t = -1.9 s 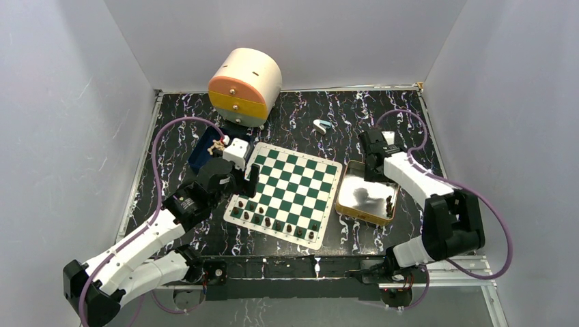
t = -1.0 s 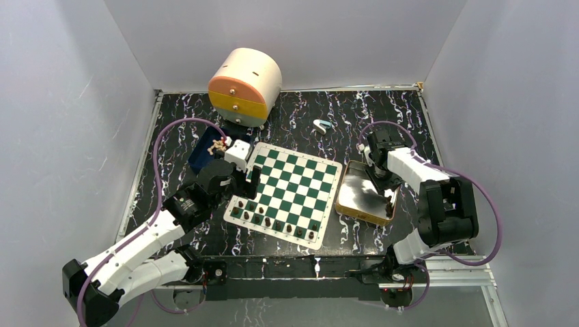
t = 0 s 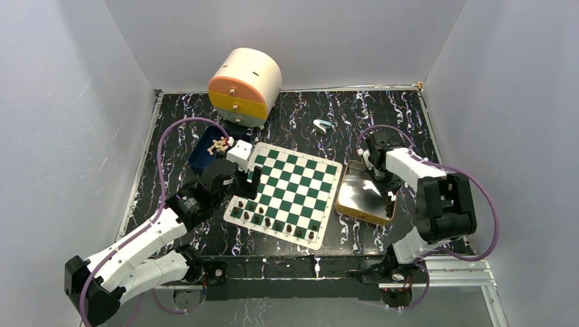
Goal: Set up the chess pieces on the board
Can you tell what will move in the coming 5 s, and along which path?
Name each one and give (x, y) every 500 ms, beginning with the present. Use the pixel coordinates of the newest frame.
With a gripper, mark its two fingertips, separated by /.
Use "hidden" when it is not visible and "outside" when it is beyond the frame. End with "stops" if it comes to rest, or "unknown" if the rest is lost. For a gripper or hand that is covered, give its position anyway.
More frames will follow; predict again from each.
dark chess pawn: (388, 200) (388, 200) (388, 200) (383, 195) (347, 186) (311, 185) (285, 195) (276, 204) (272, 210) stops
robot's left gripper: (237, 170)/(259, 180) (236, 170)/(259, 179) (236, 170)/(258, 179) (236, 170)/(258, 179) (232, 170)/(254, 178) (208, 163)/(233, 167) (197, 161)/(224, 163) (187, 162)/(214, 162) stops
robot's right gripper: (387, 197)/(393, 193) (389, 196)/(391, 194) (387, 197)/(389, 196) (382, 193)/(383, 192) (350, 173)/(352, 172) (307, 184)/(309, 183) (283, 197)/(284, 195) (276, 204)/(277, 203) (271, 208)/(272, 206) stops

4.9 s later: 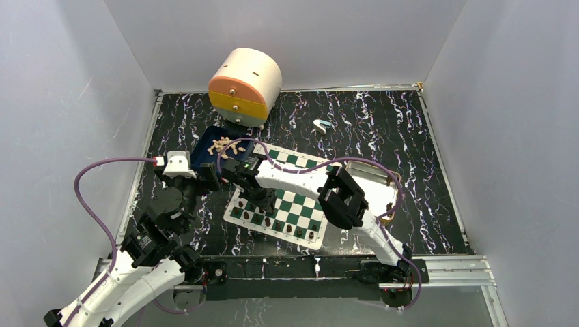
robot's left gripper: (185, 162)/(213, 161) (185, 162)/(213, 161) (185, 162)/(213, 161) (186, 162)/(214, 161) (199, 161)/(226, 164) (204, 161)/(230, 165) stops
robot's right gripper: (270, 210)/(272, 209) (269, 213)/(273, 208) (266, 211)/(271, 204) (278, 195)/(285, 188) (333, 178)/(346, 176) (379, 167)/(387, 168) (381, 173)/(388, 175) (380, 172)/(388, 171) (387, 198)/(391, 195) (385, 204)/(389, 200) (387, 204)/(392, 200)

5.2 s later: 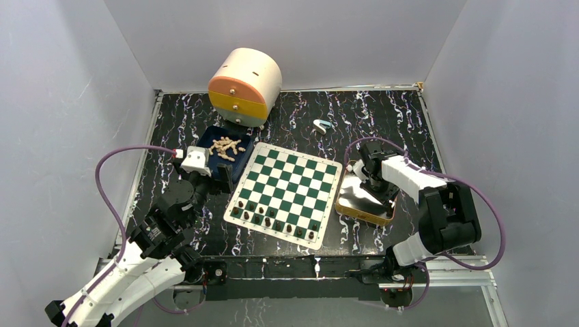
dark chess pawn: (389, 207) (389, 207) (378, 197) (364, 185) (334, 176) (300, 187) (285, 202) (282, 211) (281, 216) stops
dark chess pawn: (389, 213) (389, 213) (383, 208) (375, 201) (374, 198) hidden hidden hidden hidden hidden hidden
robot's right gripper: (387, 205)/(391, 201) (386, 206)/(390, 202) (384, 203)/(386, 201) (367, 183)/(368, 181) (333, 176)/(334, 175) (289, 191)/(291, 189) (283, 205)/(285, 203) (281, 210)/(283, 208) (281, 216)/(283, 214) (281, 217)/(284, 214) (282, 214)/(286, 210)

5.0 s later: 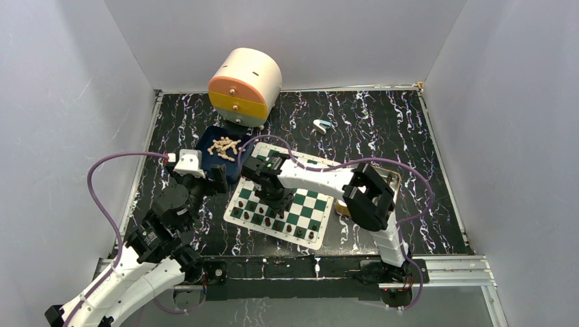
dark chess pawn: hidden hidden (374, 198) (374, 198) (374, 198) (374, 198) (374, 195) (369, 178) (348, 166) (336, 165) (332, 168)
robot's left gripper: (197, 161)/(224, 163) (203, 161)/(230, 165) (207, 163)/(234, 167) (210, 163)/(237, 168) (212, 163)/(238, 169) (211, 163)/(237, 169) (217, 165)/(240, 170) (246, 167)/(264, 171) (292, 172)/(306, 175) (318, 176)/(332, 183) (327, 171)/(337, 175)
robot's right gripper: (282, 214)/(286, 210) (301, 197)/(306, 193) (361, 182)/(368, 181) (375, 185)/(382, 186) (370, 192)/(377, 193) (373, 194)/(376, 194) (373, 189)/(375, 189) (368, 173)/(370, 173) (345, 165)/(346, 165) (335, 163)/(335, 163) (333, 165)/(334, 165)

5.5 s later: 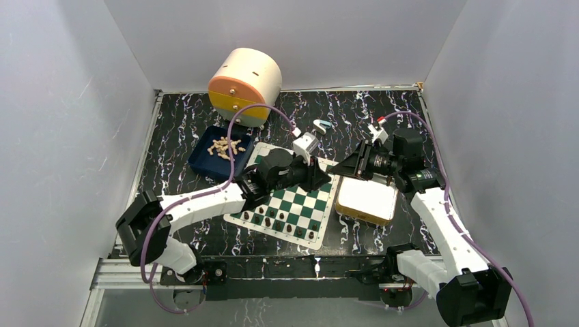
dark chess pawn: (327, 171) (315, 182) (295, 187) (297, 187) (298, 187) (299, 193) (296, 209) (293, 217) stops
robot's left gripper: (328, 176)/(330, 177) (296, 182)/(298, 185) (291, 186)/(293, 189) (294, 190)/(296, 193) (283, 182)/(295, 198) (248, 163)/(268, 167) (213, 164)/(238, 163) (197, 164)/(224, 161) stops
robot's right gripper: (331, 168)/(333, 170) (315, 180)/(318, 181) (294, 185)/(298, 185) (290, 186)/(292, 186) (295, 181)/(296, 181) (300, 190)/(301, 190) (296, 211)/(298, 210) (292, 215)/(294, 215) stops

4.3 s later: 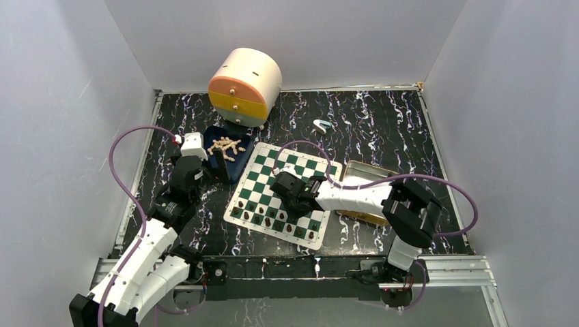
dark chess pawn: hidden (389, 180) hidden hidden hidden hidden hidden hidden hidden (380, 188) (375, 187)
robot's left gripper: (196, 164)/(224, 162) (196, 164)/(224, 162) (202, 163)/(229, 161) (215, 164)/(240, 167) (222, 163)/(246, 168) stops
robot's right gripper: (291, 216)/(294, 215) (289, 216)/(294, 214) (299, 193)/(304, 191) (359, 166)/(366, 167) (383, 172)/(388, 173) (386, 178)/(392, 180) (388, 178)/(394, 179) (384, 181)/(390, 182) (385, 181)/(388, 182) (384, 178)/(386, 179) (380, 181)/(382, 181)

